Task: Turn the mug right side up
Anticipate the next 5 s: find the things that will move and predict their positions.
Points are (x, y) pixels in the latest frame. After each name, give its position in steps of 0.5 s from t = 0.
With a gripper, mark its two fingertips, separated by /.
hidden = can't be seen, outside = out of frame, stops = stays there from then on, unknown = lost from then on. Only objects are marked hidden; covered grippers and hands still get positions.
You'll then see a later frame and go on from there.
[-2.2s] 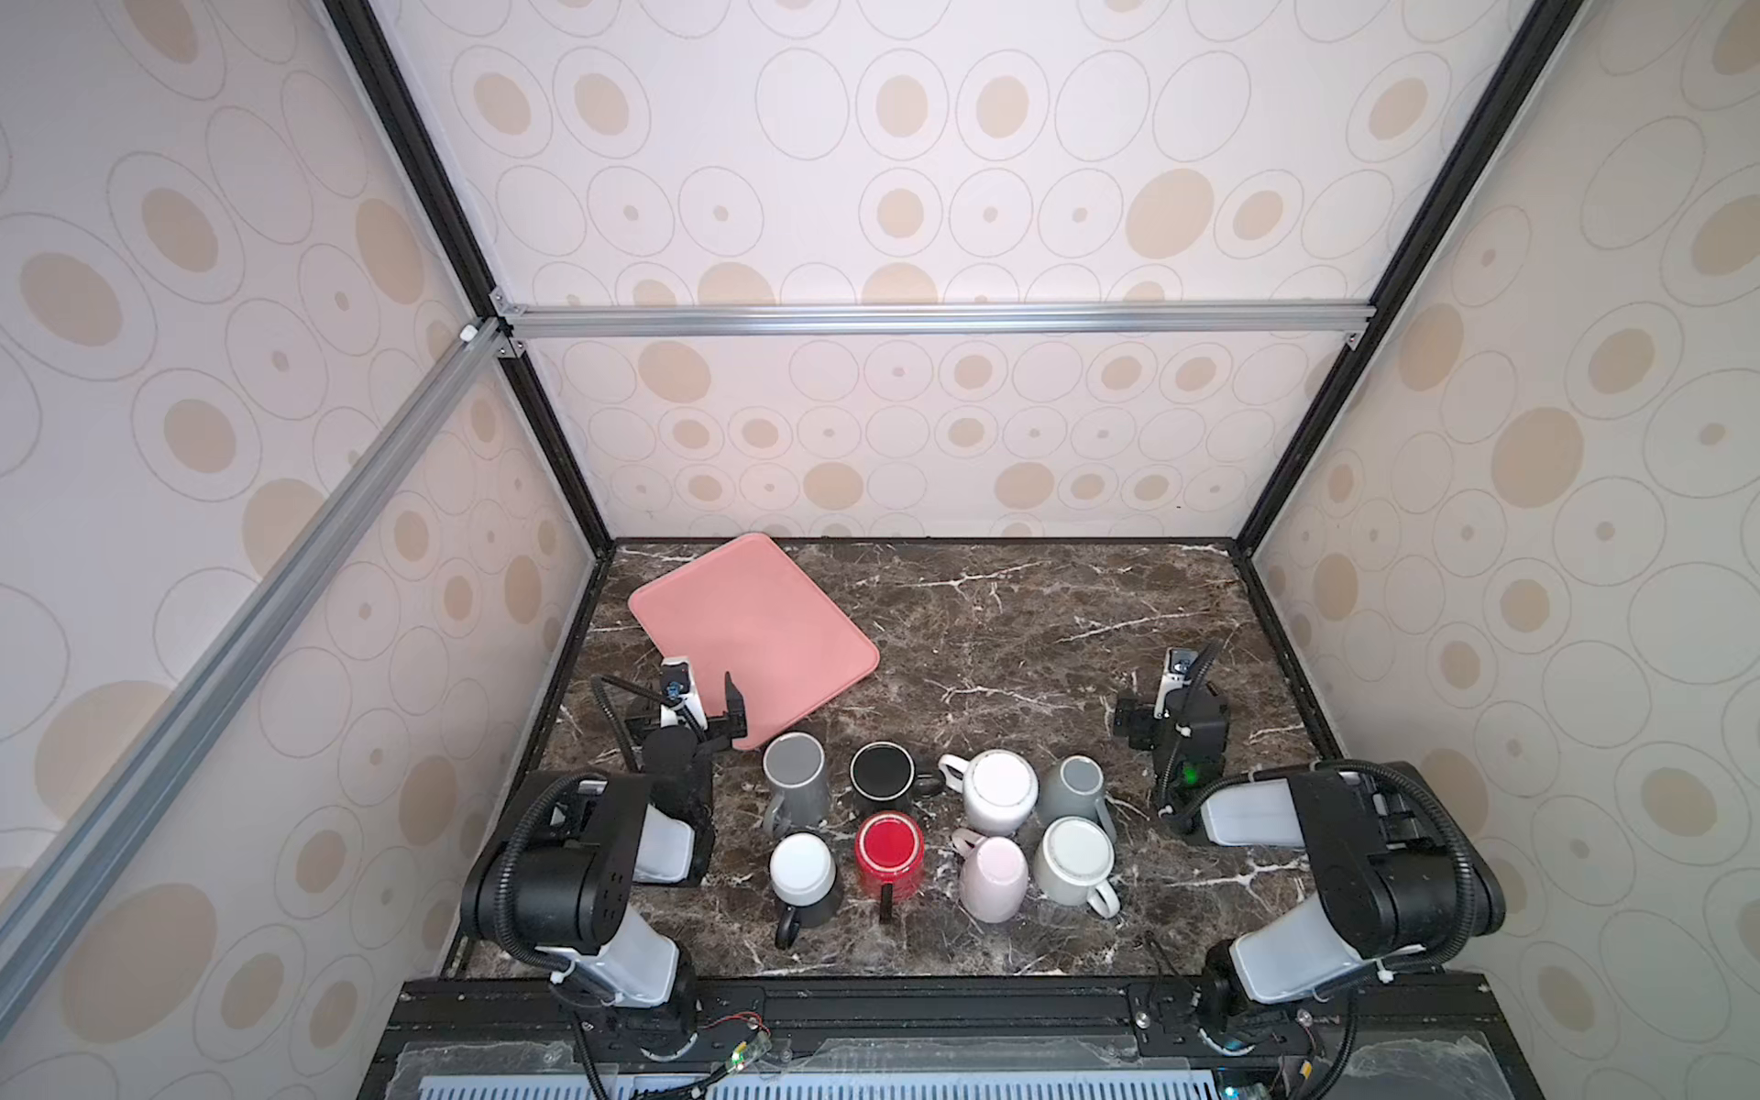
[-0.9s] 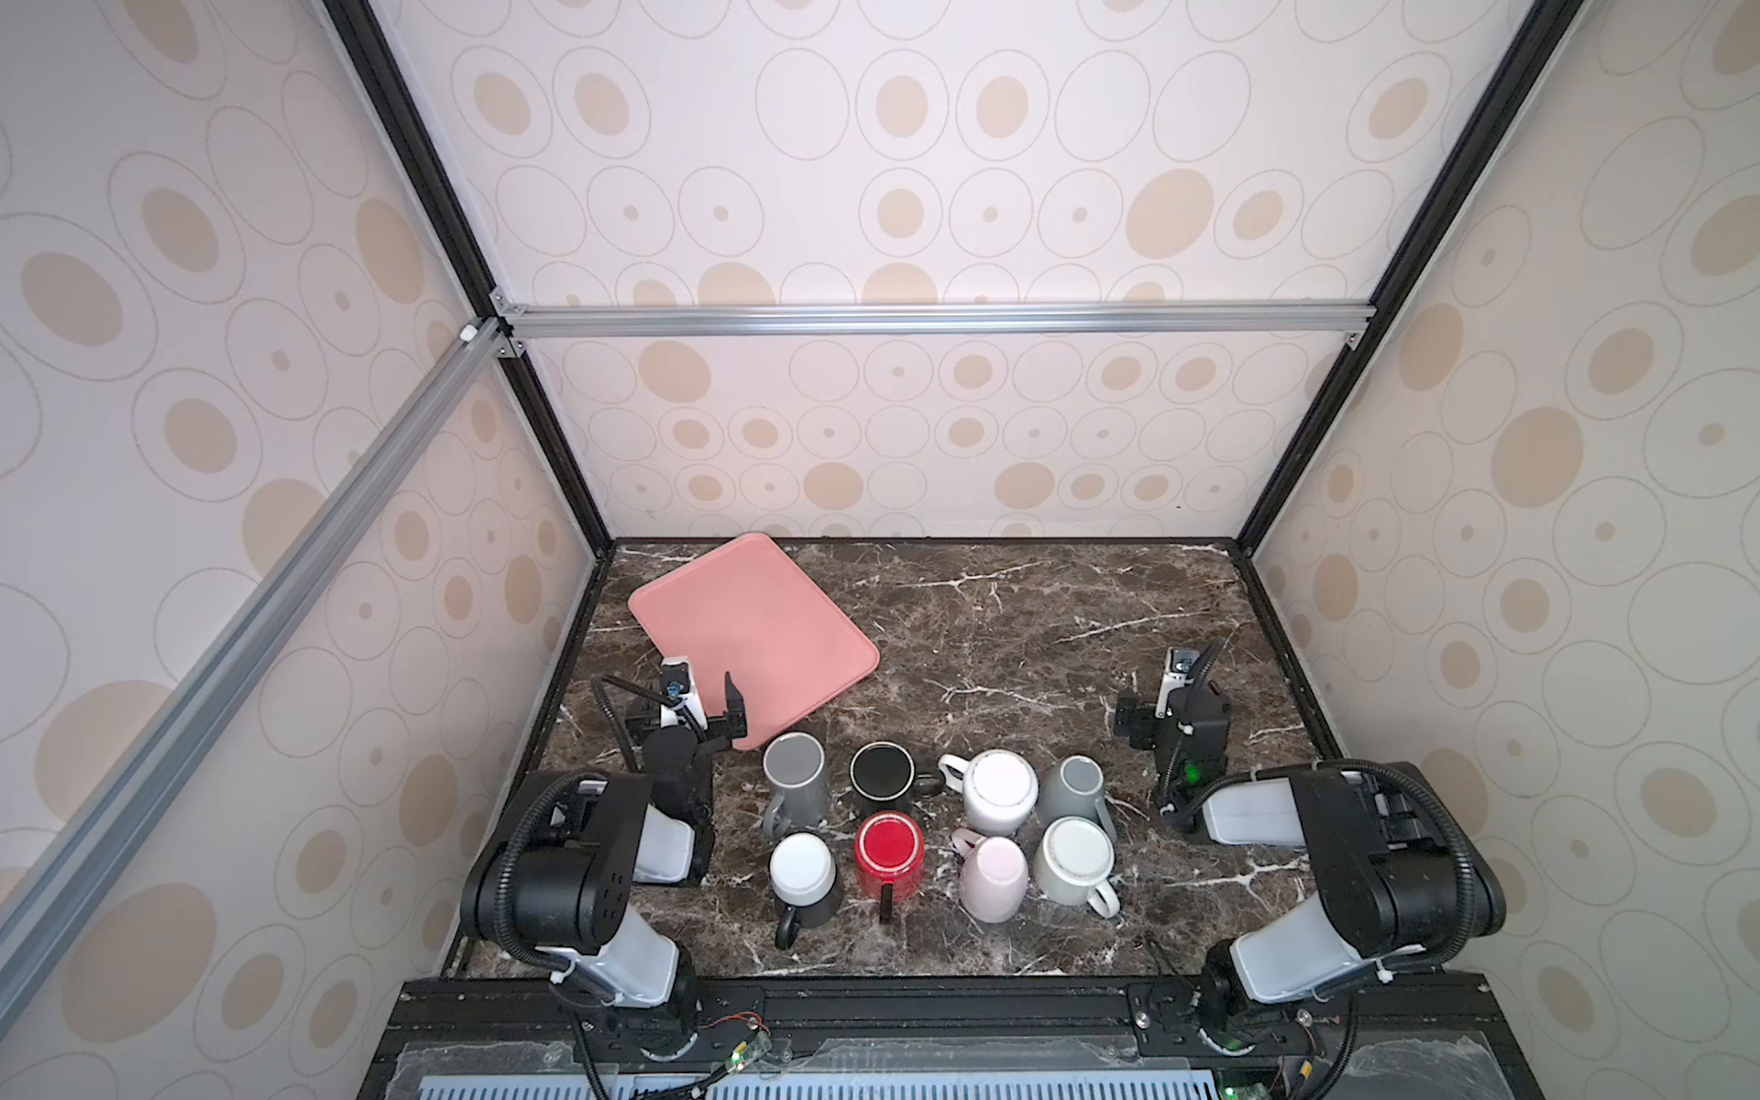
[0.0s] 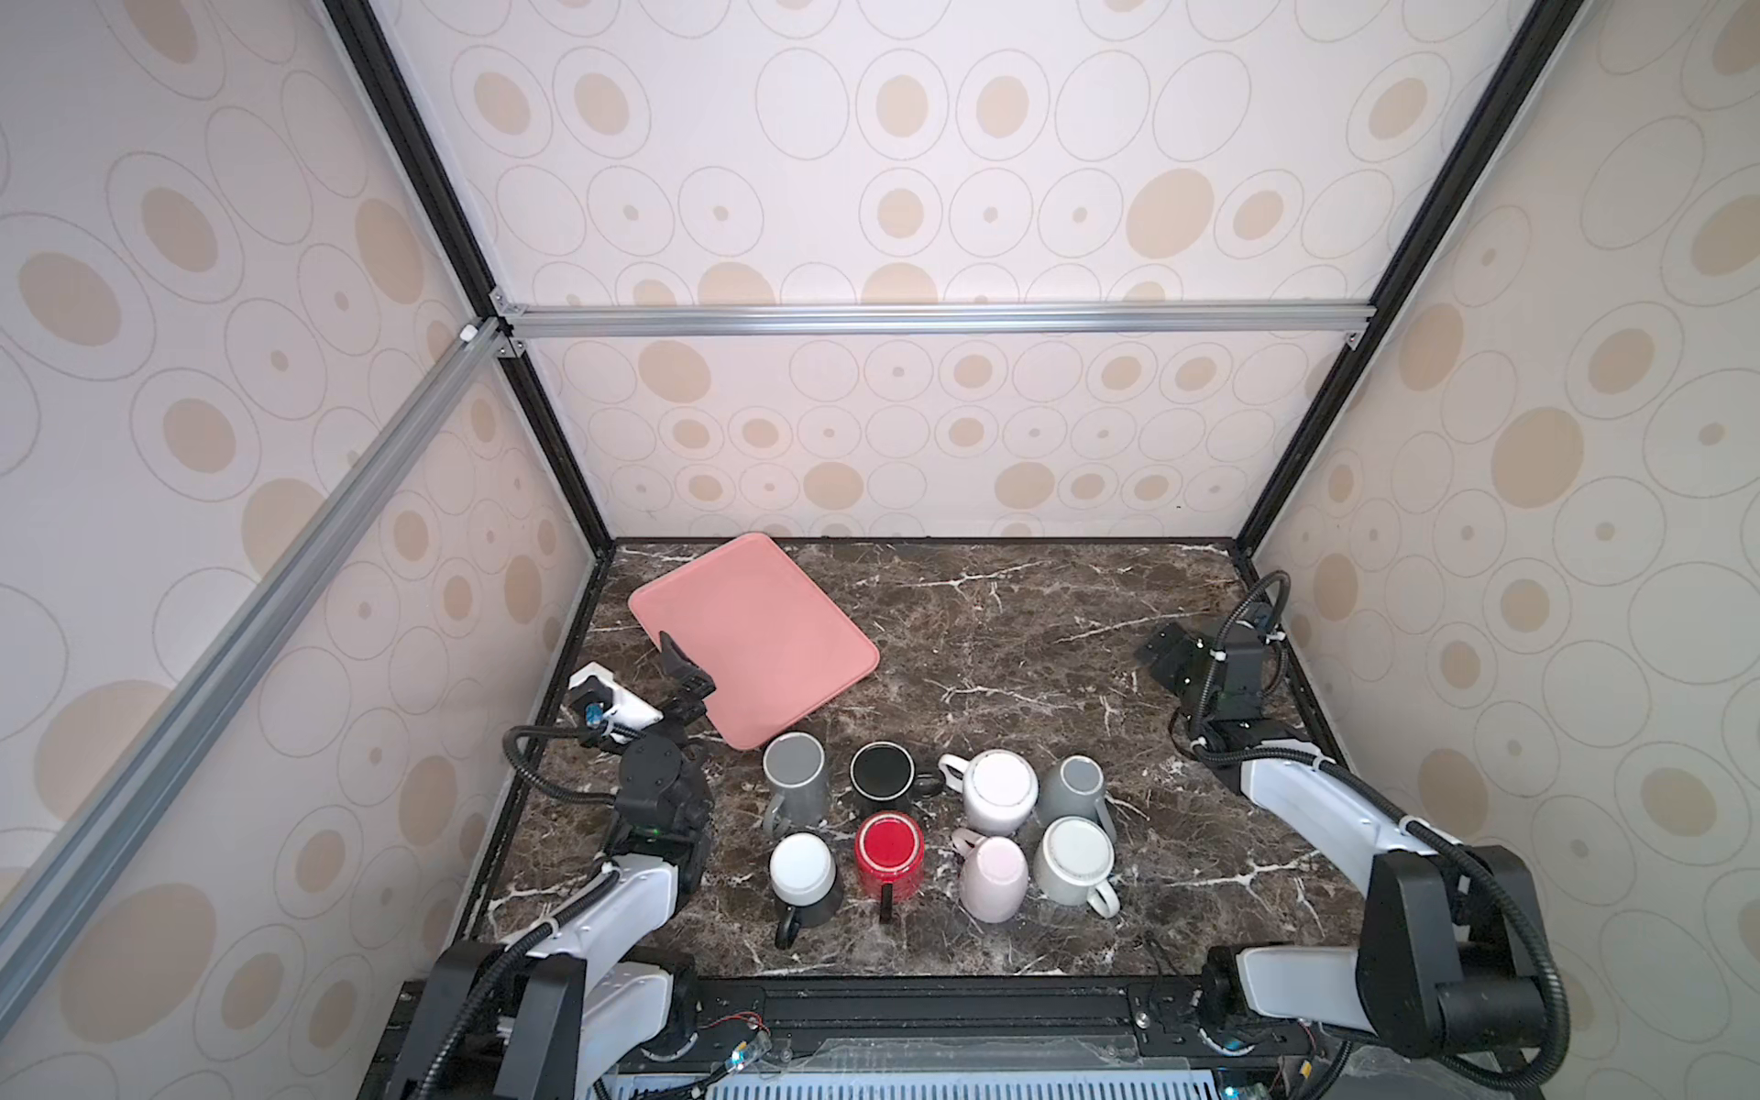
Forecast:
pink tray: (753, 638) (753, 638) (753, 638) (753, 638) (753, 638) (798, 642) (868, 644) (898, 655) stops
left gripper: (660, 632)/(685, 663) (671, 652)/(718, 619) (685, 652)/(729, 623) (695, 655)/(738, 628) (704, 660)/(745, 632) (710, 659)/(750, 632) (718, 657)/(757, 632) stops
right gripper: (1139, 652)/(1171, 627) (987, 635)/(1009, 611) (902, 667)/(918, 636) (876, 671)/(886, 647) (863, 668)/(869, 654) (919, 647)/(924, 639) (990, 624)/(995, 616) (1019, 618)/(1027, 609) (1026, 625)/(1038, 610) (1011, 661)/(1024, 635) (1007, 669)/(1016, 654)

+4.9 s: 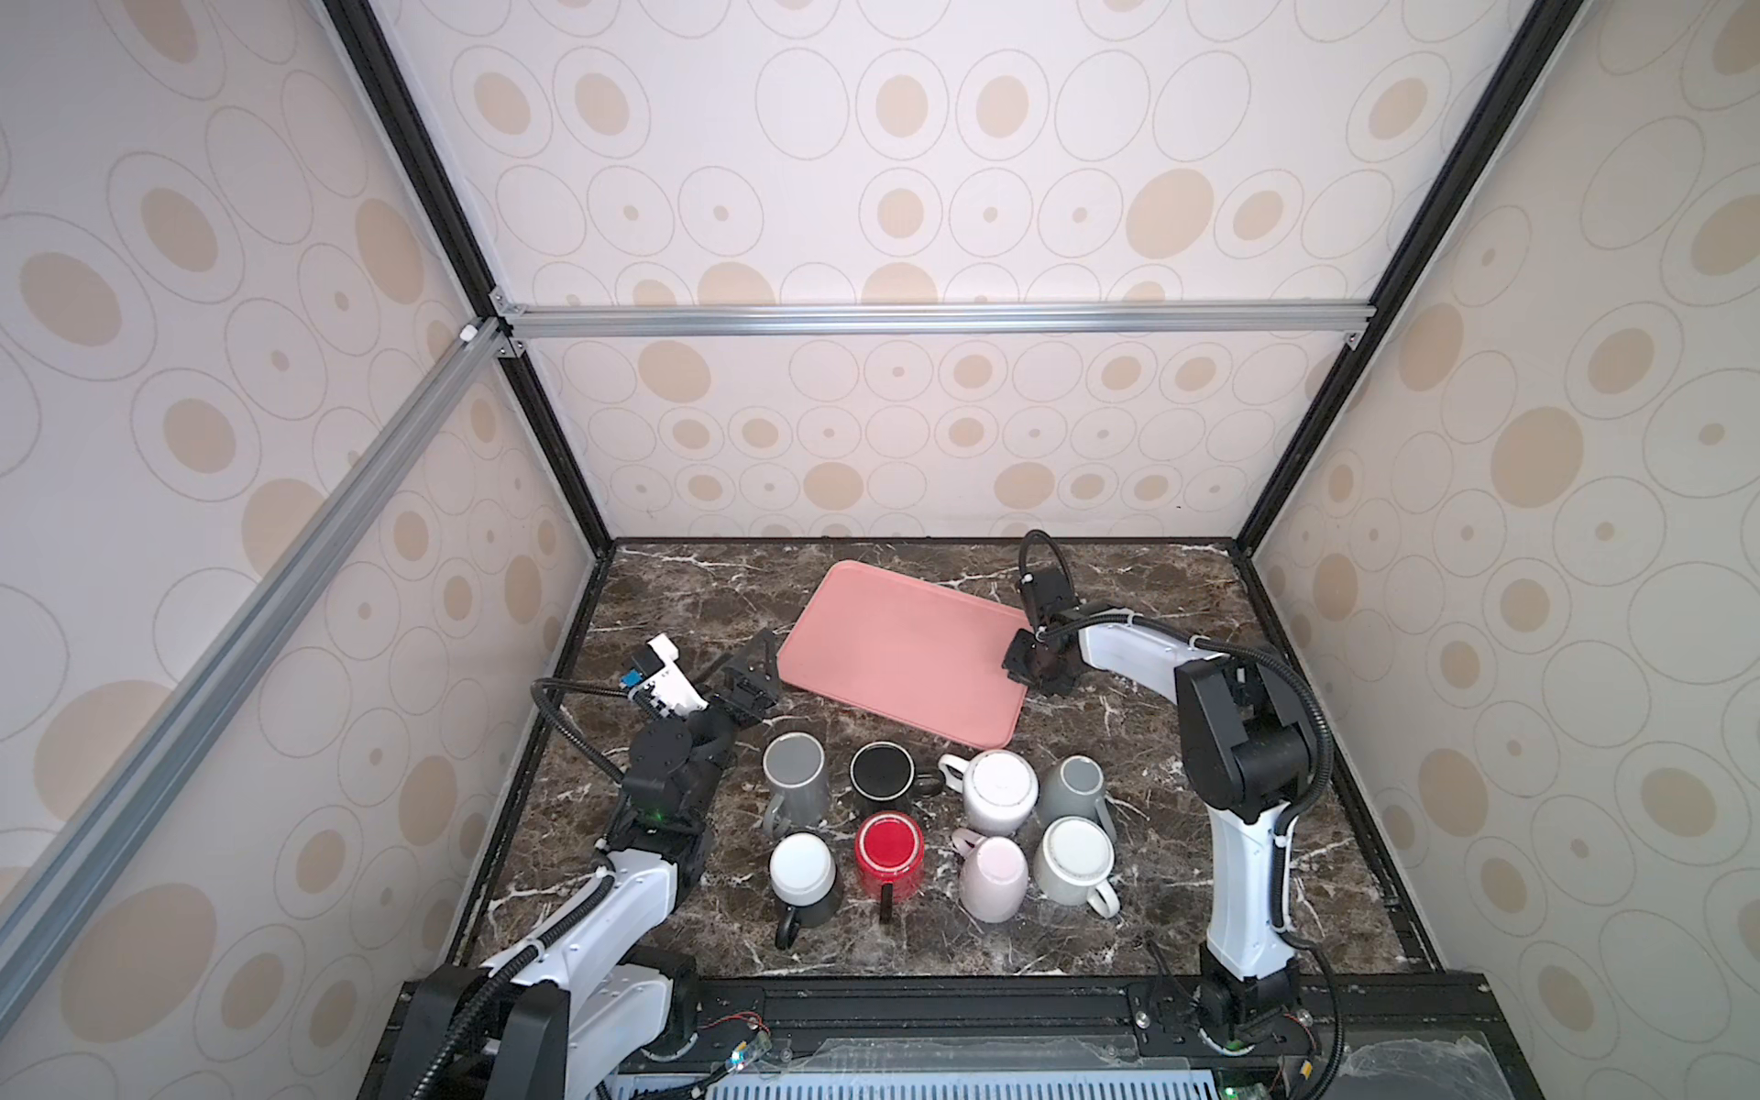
right gripper: (1007, 671)/(1017, 649) (1026, 652)/(1032, 641) (1045, 642)/(1051, 631) (1046, 651)/(1053, 632) (1051, 666)/(1059, 635) (1063, 715)/(1071, 676) (1071, 797)/(1074, 757) (1067, 815)/(1069, 783) stops

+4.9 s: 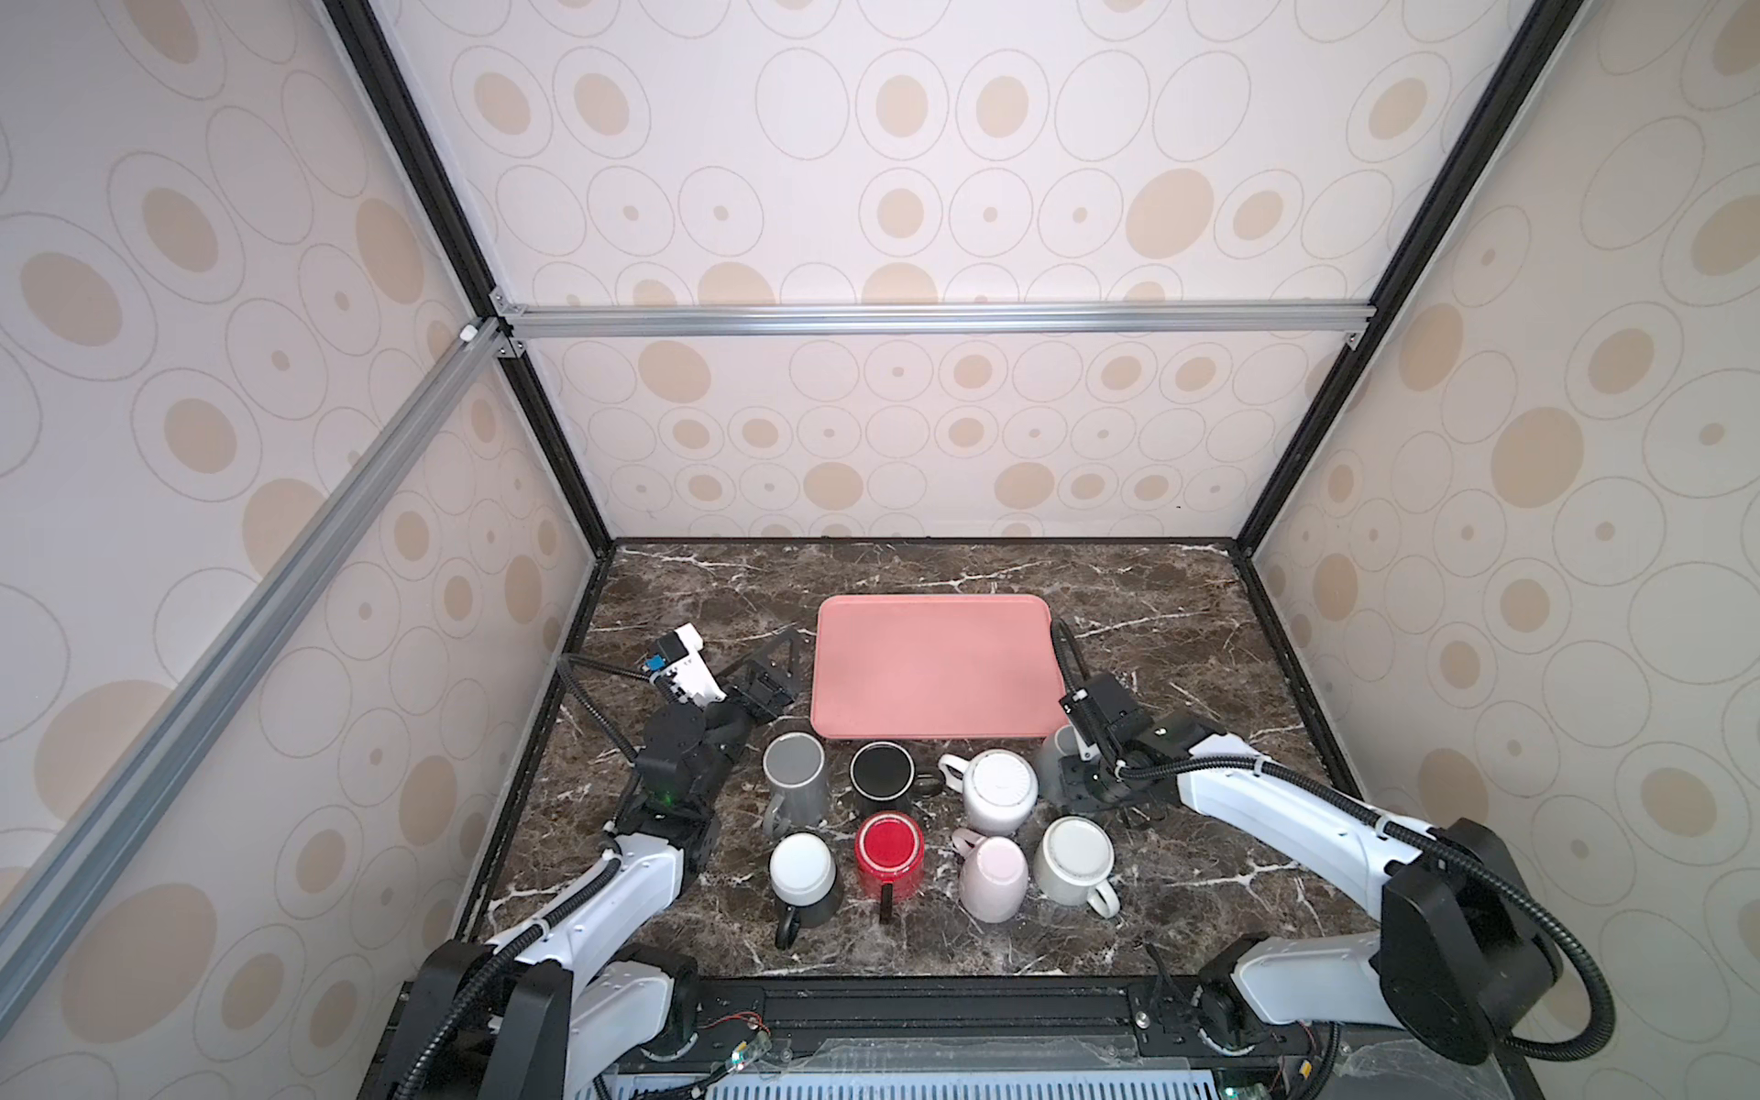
gray mug with white interior: (1070, 767) (1075, 767) (1084, 717) (1027, 626) (918, 562) (861, 559) (835, 577) (839, 558) (842, 547) (834, 578) (836, 585)
left gripper: (748, 660)/(795, 630) (748, 660)/(795, 630) (753, 658)/(801, 629) (777, 651)/(817, 626) (814, 644)/(839, 626) (823, 637)/(846, 628) (826, 627)/(842, 624) (835, 597)/(845, 602) (839, 578)/(849, 581) (828, 603)/(839, 603) (828, 609)/(840, 609)
right gripper: (1070, 803)/(1081, 789) (1075, 803)/(1086, 789) (1082, 766)/(1092, 754) (1029, 669)/(1037, 662) (922, 599)/(930, 593) (864, 598)/(872, 591) (843, 617)/(851, 608) (877, 624)/(890, 614) (939, 645)/(961, 636) (958, 668)/(980, 659) (963, 676)/(985, 665)

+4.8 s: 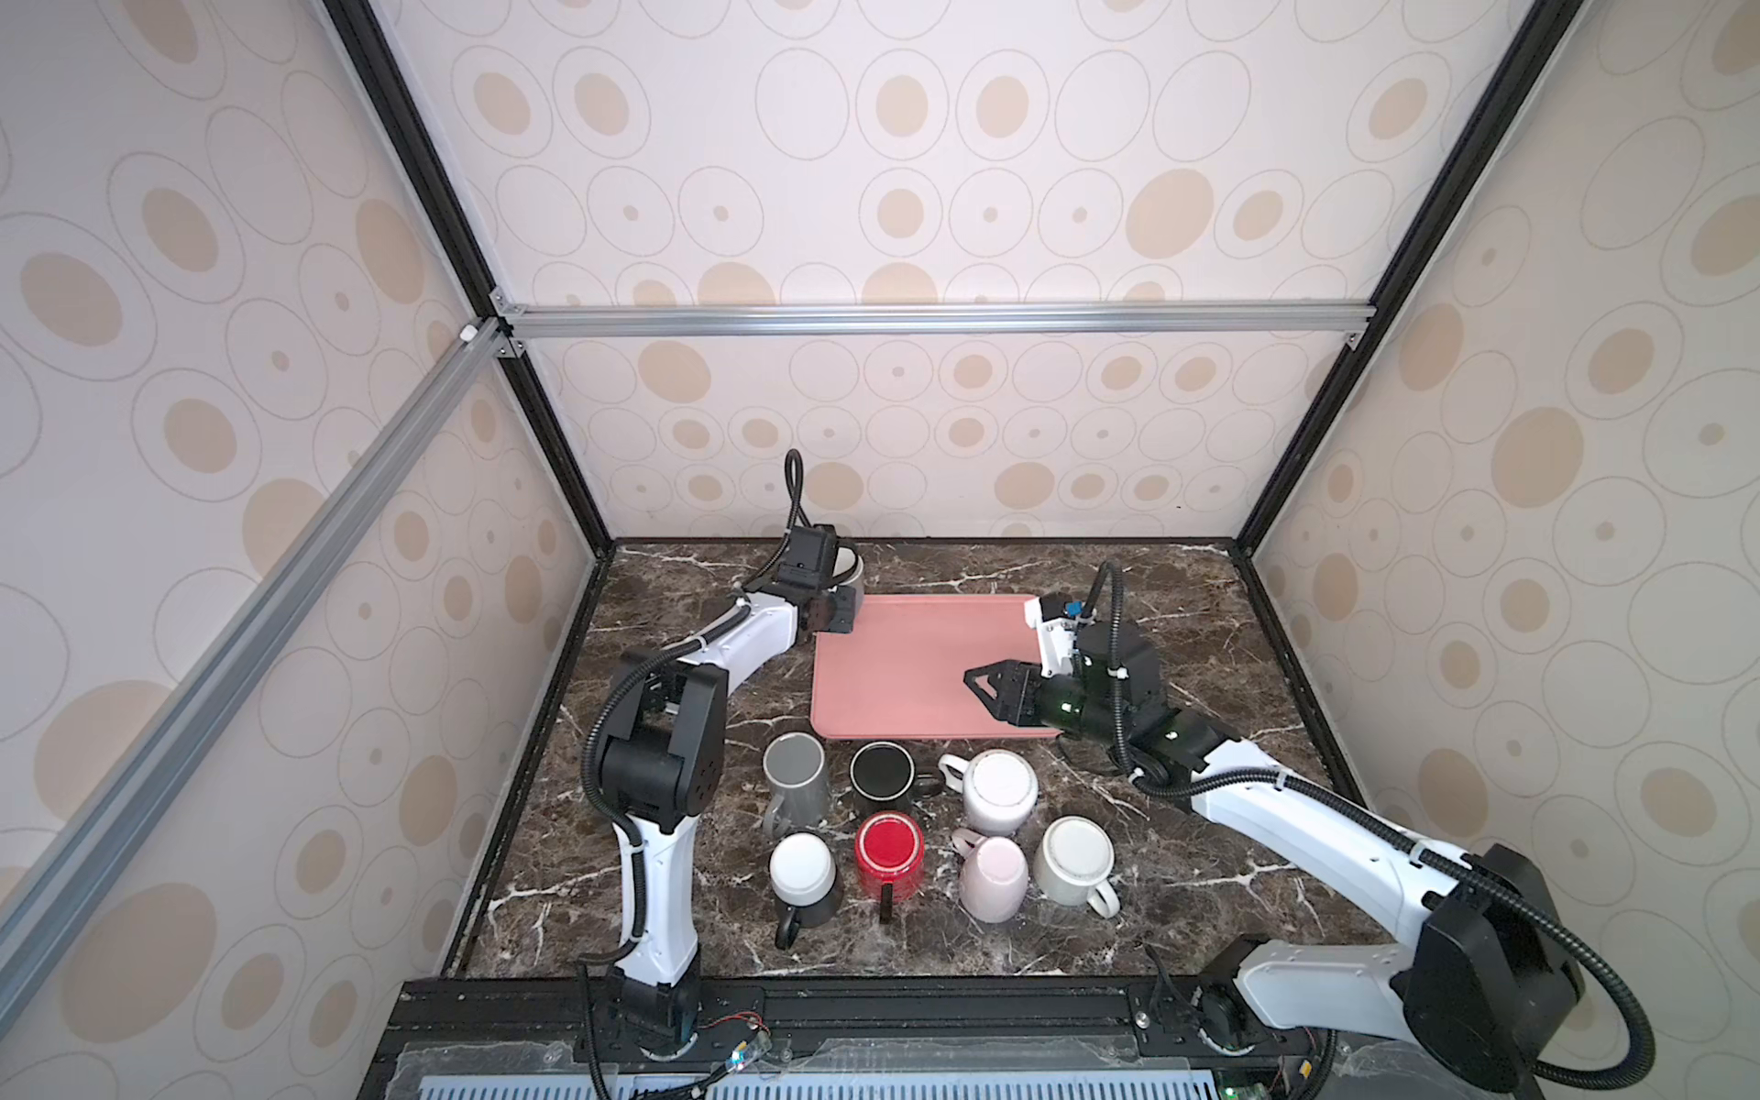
right gripper: (963, 676)/(985, 665) (963, 676)/(985, 665) (963, 676)/(985, 665) (971, 706)/(995, 690) (1011, 755)/(1026, 725) (1073, 819)/(1072, 774) (1094, 855)/(1092, 811) (1101, 883)/(1102, 840) (1083, 899)/(1089, 863) (1078, 905)/(1086, 877) (1082, 903)/(1092, 885)

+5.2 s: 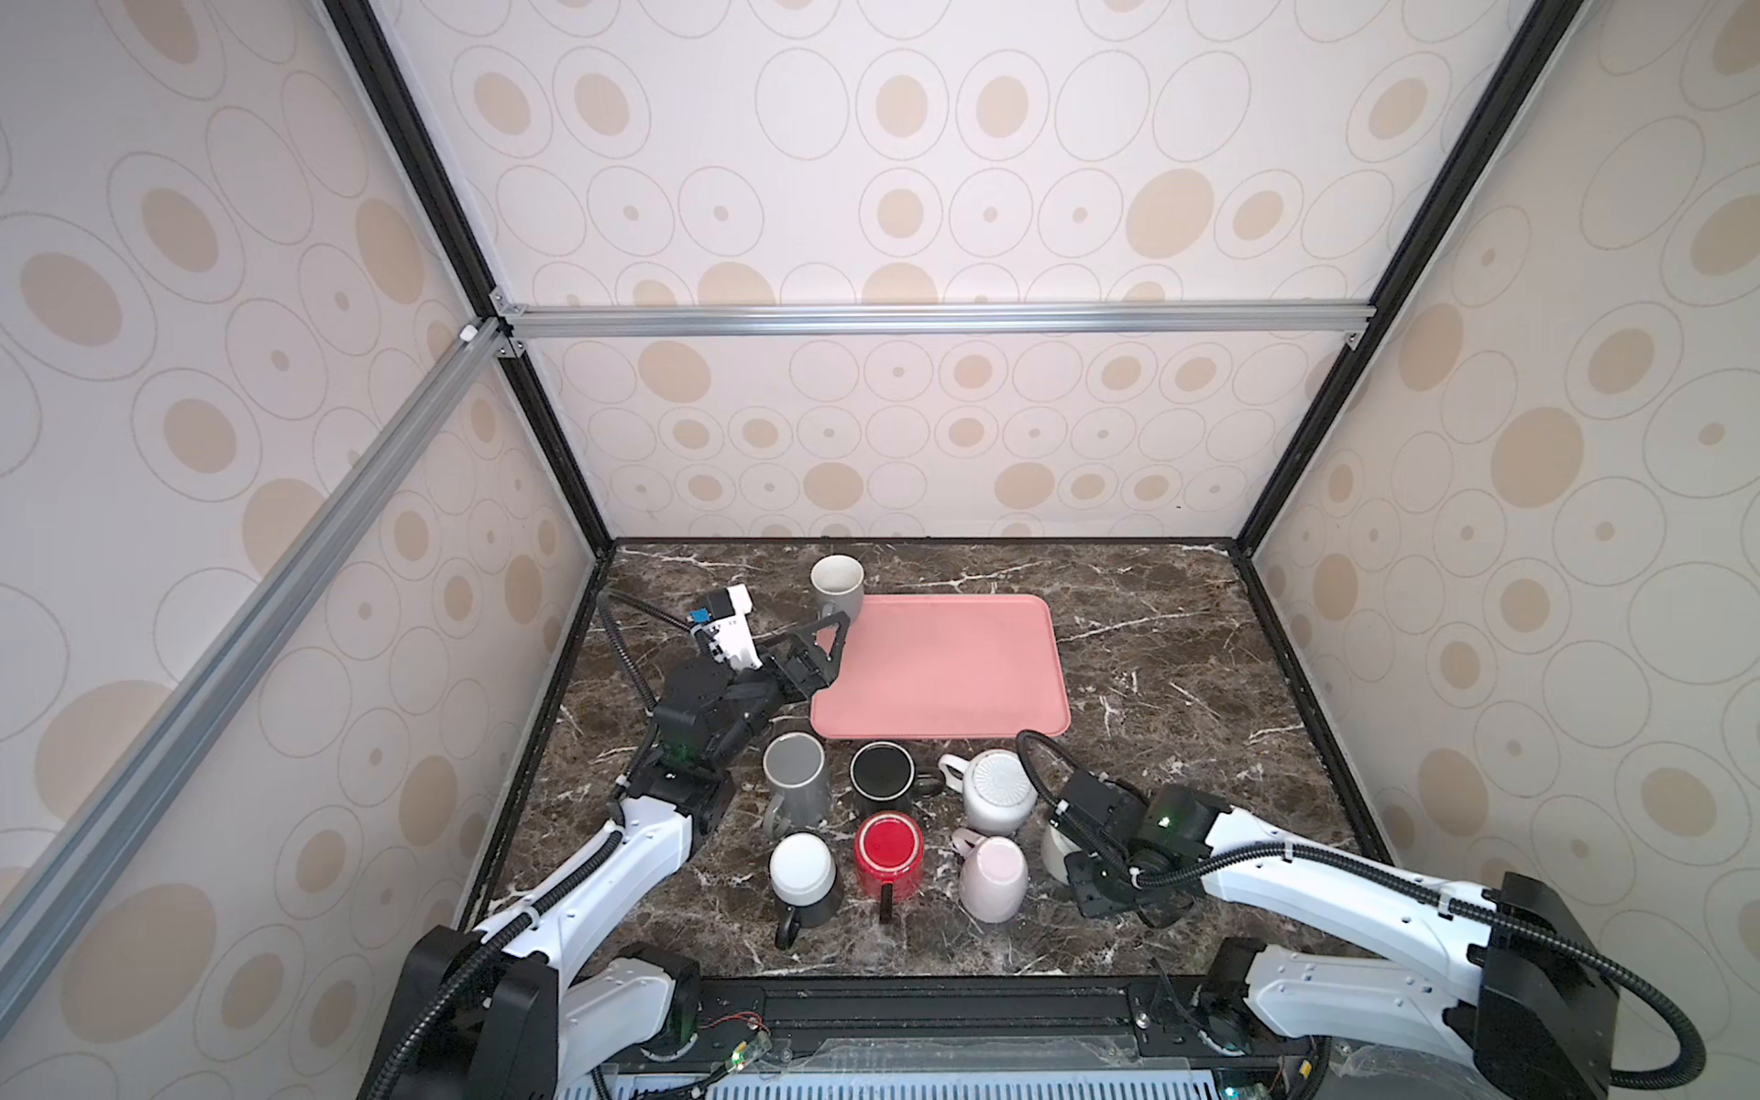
white mug with red interior: (1081, 852) (1081, 844) (1092, 836) (1088, 747) (995, 628) (920, 567) (881, 565) (873, 576) (879, 580) (878, 594) (860, 620)
left gripper: (814, 630)/(847, 613) (817, 630)/(850, 616) (817, 630)/(853, 616) (815, 624)/(851, 608) (836, 625)/(866, 616) (853, 627)/(875, 633) (855, 627)/(876, 634) (855, 624)/(870, 630) (858, 621)/(870, 629) (857, 632)/(868, 640) (839, 653)/(850, 658)
right gripper: (1083, 902)/(1095, 888) (1083, 896)/(1095, 883) (1089, 891)/(1100, 877) (1091, 815)/(1102, 804) (998, 677)/(1008, 670) (916, 617)/(925, 611) (877, 617)/(885, 608) (869, 625)/(878, 616) (875, 631)/(889, 619) (897, 641)/(917, 629) (931, 648)/(953, 640)

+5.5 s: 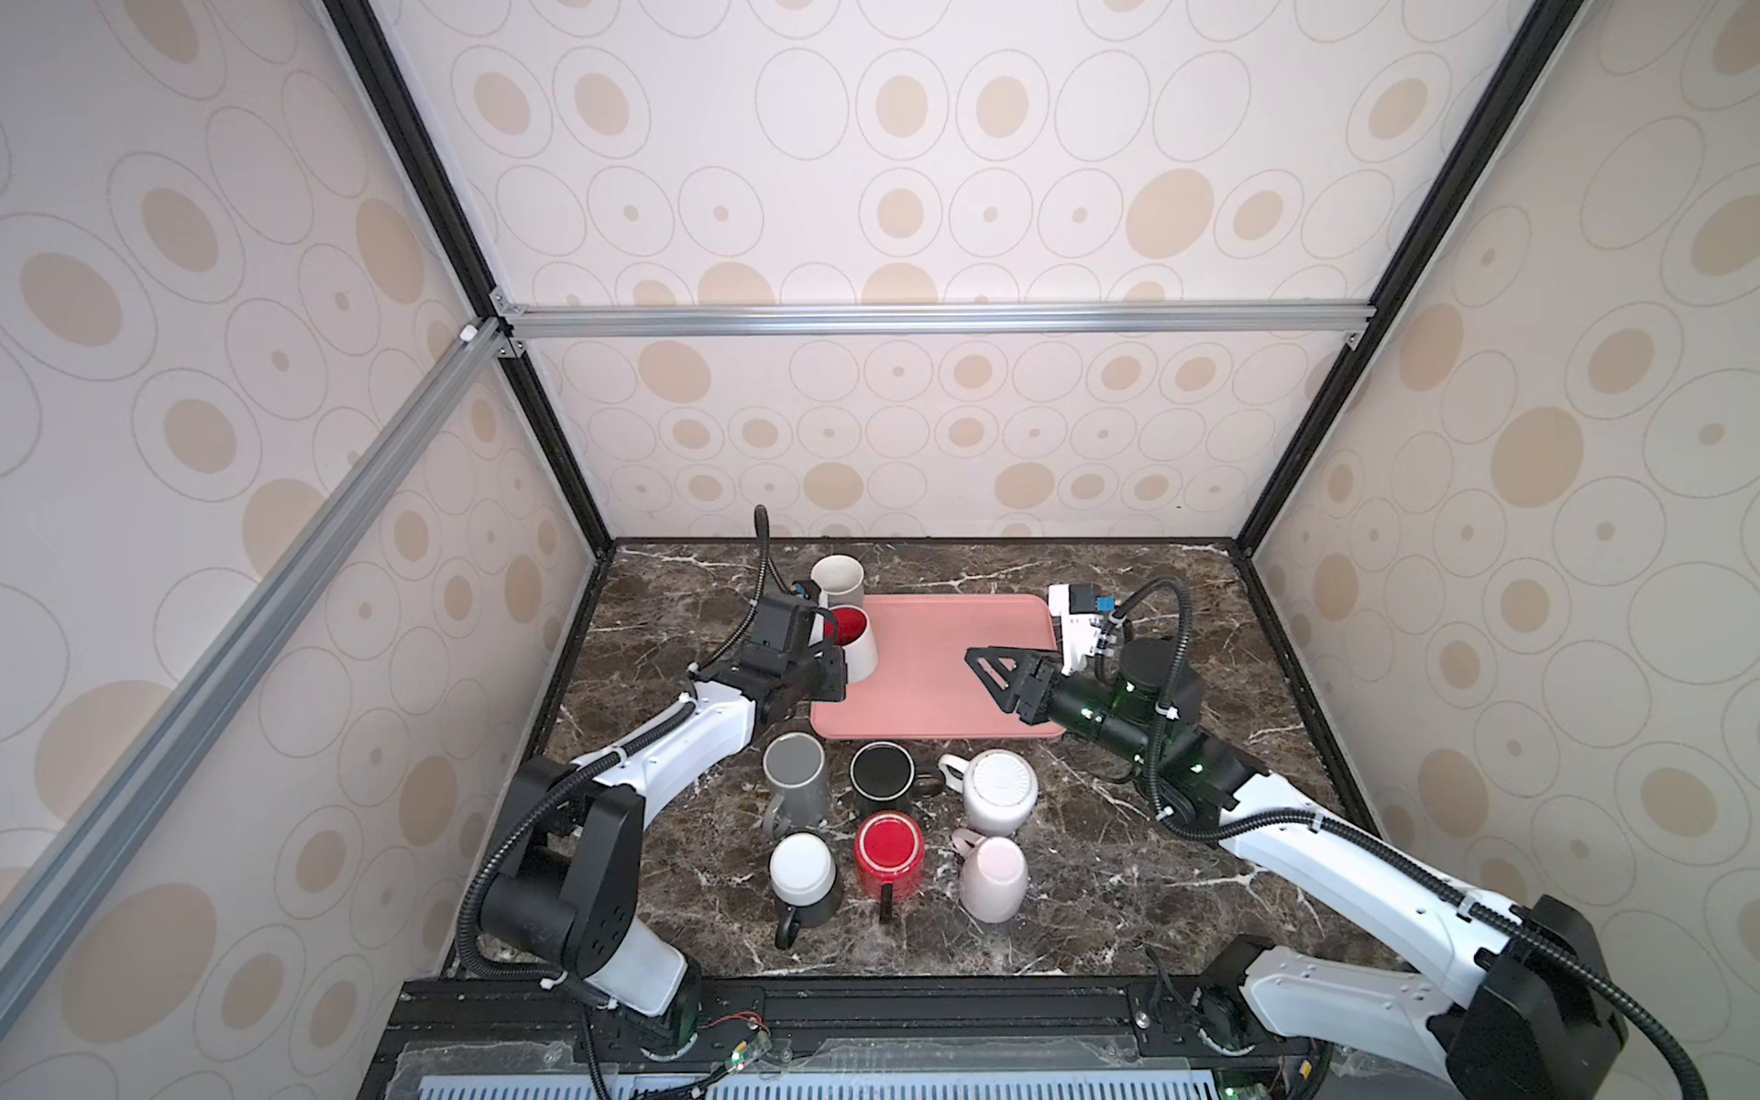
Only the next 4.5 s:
white mug with red interior: (841, 646) (836, 672) stops
left gripper: (822, 674)/(833, 676) (820, 700)/(831, 702) (823, 706)/(837, 709) (819, 692)/(841, 689) (821, 658)/(846, 644) (829, 659)/(857, 647) (833, 660)/(863, 649) (834, 659)/(864, 648) (844, 654)/(879, 641) (913, 690)/(946, 679)
right gripper: (965, 654)/(990, 652) (968, 654)/(993, 652) (968, 654)/(993, 652) (967, 659)/(992, 656) (963, 682)/(986, 676) (954, 754)/(968, 731) (946, 796)/(958, 766) (962, 798)/(975, 770) (993, 799)/(1006, 771) (1037, 786)/(1034, 748)

